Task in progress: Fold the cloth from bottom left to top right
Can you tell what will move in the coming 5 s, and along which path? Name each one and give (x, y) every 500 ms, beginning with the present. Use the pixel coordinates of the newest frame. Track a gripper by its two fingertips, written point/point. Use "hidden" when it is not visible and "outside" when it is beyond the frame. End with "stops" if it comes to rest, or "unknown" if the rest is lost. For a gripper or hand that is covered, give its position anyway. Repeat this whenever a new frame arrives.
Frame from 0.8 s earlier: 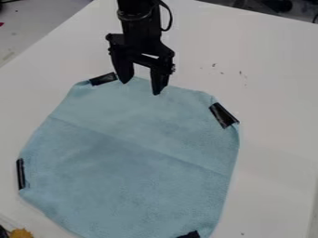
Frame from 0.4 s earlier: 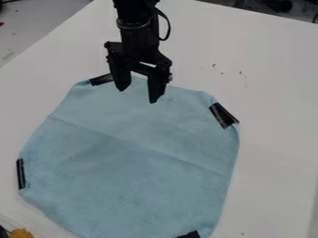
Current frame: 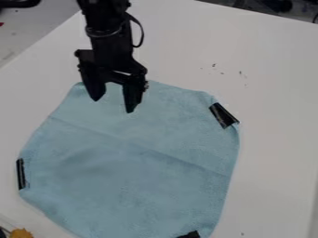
light blue cloth with black taped corners: (131, 162) (131, 162) (131, 162) (131, 162) (131, 162) (130, 163) (124, 167) (123, 161) (145, 157) (148, 155) (150, 154)
black robot gripper: (96, 101)/(129, 113) (51, 133)/(87, 143) (16, 158)/(52, 166) (1, 170)/(34, 177) (6, 175)/(38, 182) (9, 172)/(29, 178) (11, 172)/(17, 174) (20, 124)/(26, 126) (86, 103)/(91, 105) (113, 109)/(119, 111) (130, 112)/(135, 114)

